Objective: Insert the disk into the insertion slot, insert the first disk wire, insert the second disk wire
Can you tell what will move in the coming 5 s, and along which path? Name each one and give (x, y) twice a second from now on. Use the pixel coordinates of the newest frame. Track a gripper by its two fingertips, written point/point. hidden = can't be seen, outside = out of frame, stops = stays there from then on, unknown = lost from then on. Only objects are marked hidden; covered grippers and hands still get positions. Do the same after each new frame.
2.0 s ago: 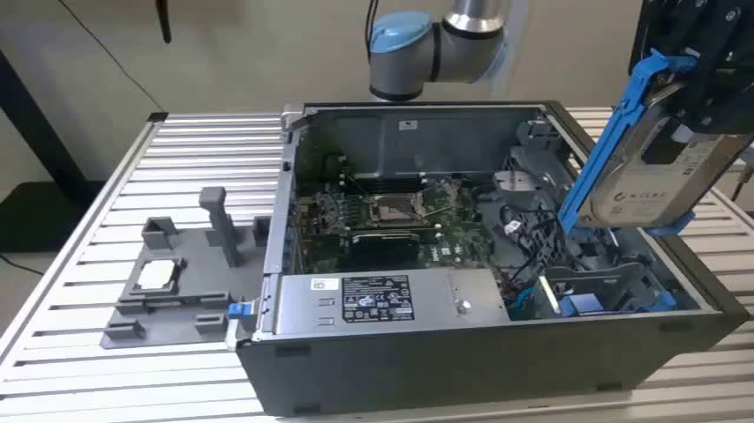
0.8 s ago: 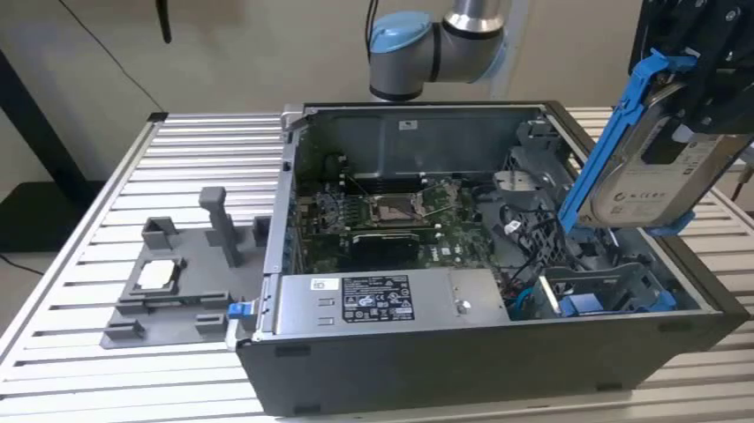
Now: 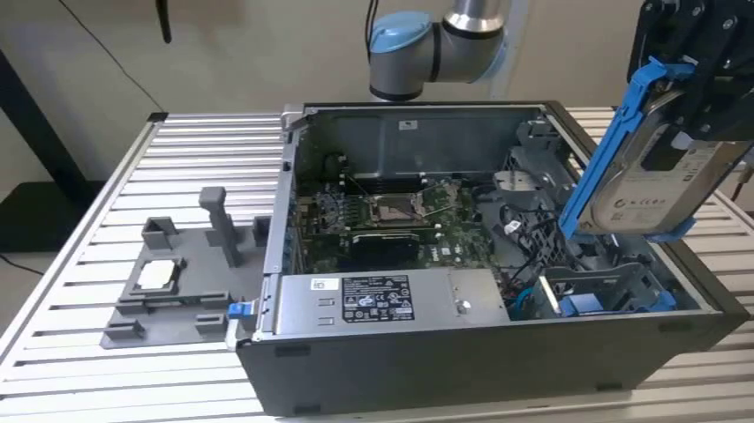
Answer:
hard disk in blue caddy: (663, 162) (661, 167) (659, 172) (656, 176) (653, 181) (651, 186) (649, 188) (646, 191) (645, 194) (647, 199) (649, 204)
gripper: (635, 152)/(652, 169) (631, 157)/(649, 174) (629, 162)/(646, 179) (627, 165)/(644, 183) (625, 170)/(641, 187) (623, 174)/(639, 191) (622, 176)/(637, 194) (618, 177)/(633, 195) (618, 181)/(633, 198) (620, 186)/(635, 204) (623, 192)/(638, 210)

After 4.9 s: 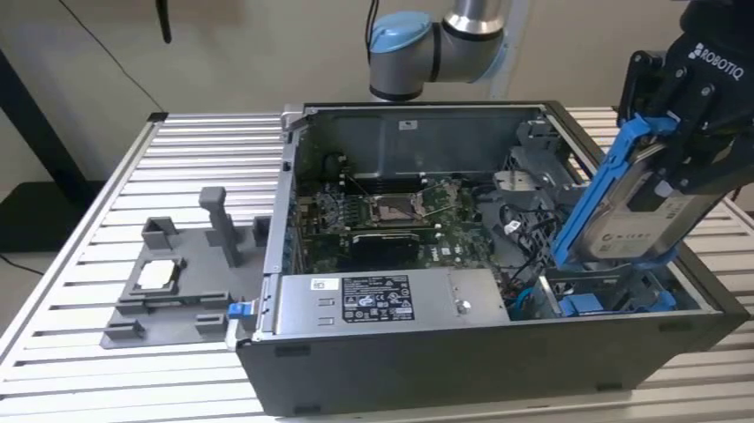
hard disk in blue caddy: (648, 203) (650, 208) (649, 210) (648, 215) (646, 221) (643, 228) (640, 235) (638, 241) (635, 246) (631, 253) (627, 259)
gripper: (622, 190)/(638, 209) (624, 195)/(639, 214) (622, 198)/(638, 217) (621, 202)/(636, 222) (619, 210)/(634, 229) (616, 217)/(630, 236) (615, 220)/(630, 239) (613, 225)/(627, 245) (610, 232)/(623, 251) (606, 239)/(619, 258) (602, 245)/(615, 264)

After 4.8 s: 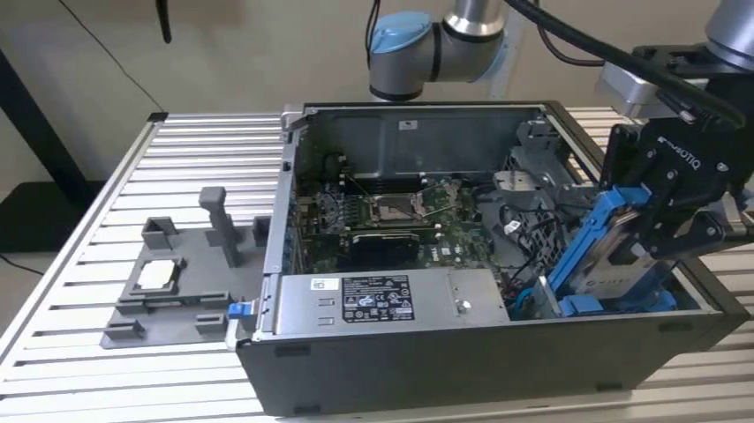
hard disk in blue caddy: (628, 257) (625, 261) (622, 265) (621, 267) (621, 269) (622, 270) (620, 269) (618, 266) (615, 262) stops
gripper: (604, 243)/(617, 262) (598, 251)/(611, 270) (598, 252)/(610, 271) (598, 252)/(610, 271) (598, 252)/(610, 271) (596, 247)/(614, 274) (594, 242)/(614, 272) (590, 233)/(613, 269) (588, 229)/(611, 265) (587, 228)/(612, 266) (584, 219)/(618, 270)

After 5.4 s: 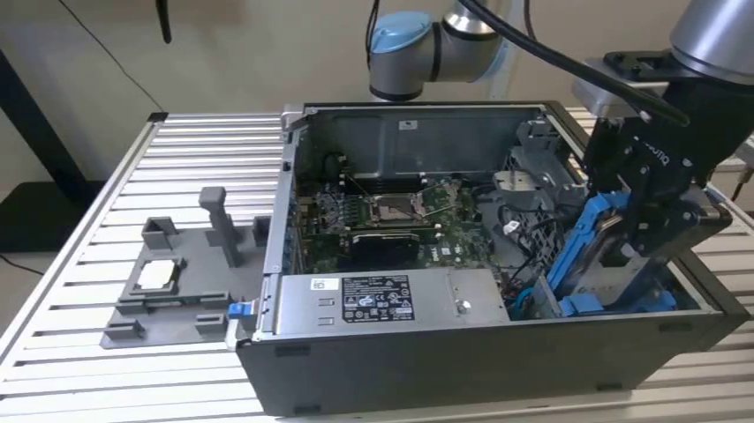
hard disk in blue caddy: (611, 258) (606, 264) (597, 284) (582, 317) stops
gripper: (583, 219)/(611, 264) (584, 225)/(604, 257) (586, 225)/(603, 253) (587, 217)/(609, 252) (591, 212)/(613, 246) (597, 209)/(620, 243) (606, 203)/(629, 236) (610, 200)/(632, 232) (611, 206)/(625, 227) (614, 214)/(619, 221) (616, 216)/(621, 222)

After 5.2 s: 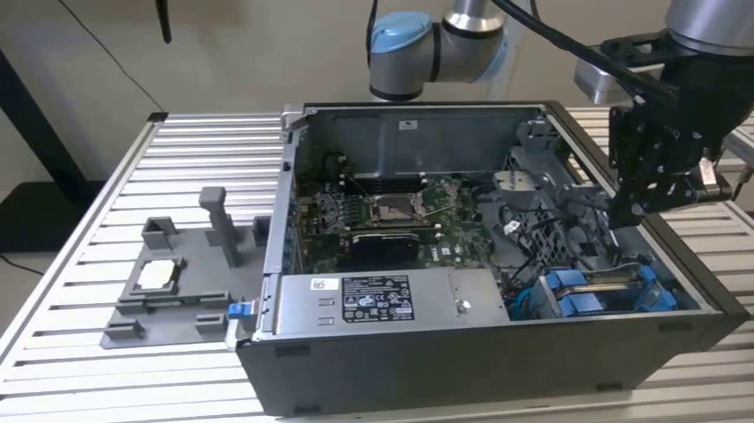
gripper: (618, 216)/(622, 223) (621, 218)/(626, 225) (625, 221)/(629, 228) (623, 223)/(628, 230) (619, 226)/(624, 233) (618, 228)/(623, 235) (618, 229)/(623, 236) (615, 232)/(620, 239) (617, 239)/(621, 246) (619, 245)/(624, 253) (623, 252)/(628, 259)

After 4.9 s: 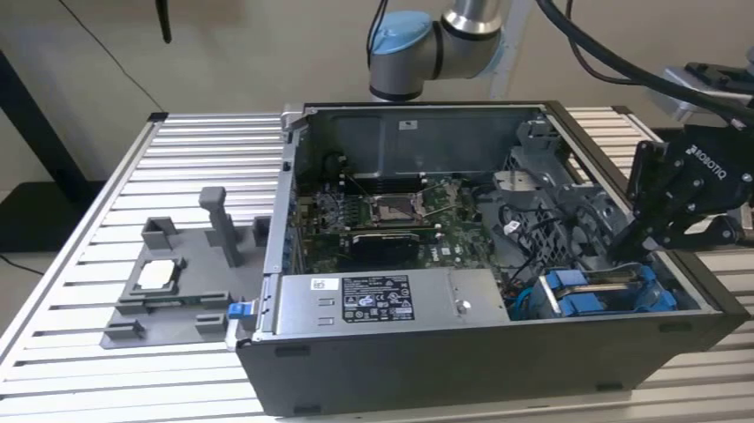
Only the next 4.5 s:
gripper: (622, 250)/(627, 258) (625, 256)/(630, 263) (624, 258)/(629, 265) (623, 260)/(628, 267) (622, 260)/(627, 267) (622, 261)/(627, 268) (621, 262)/(626, 269) stops

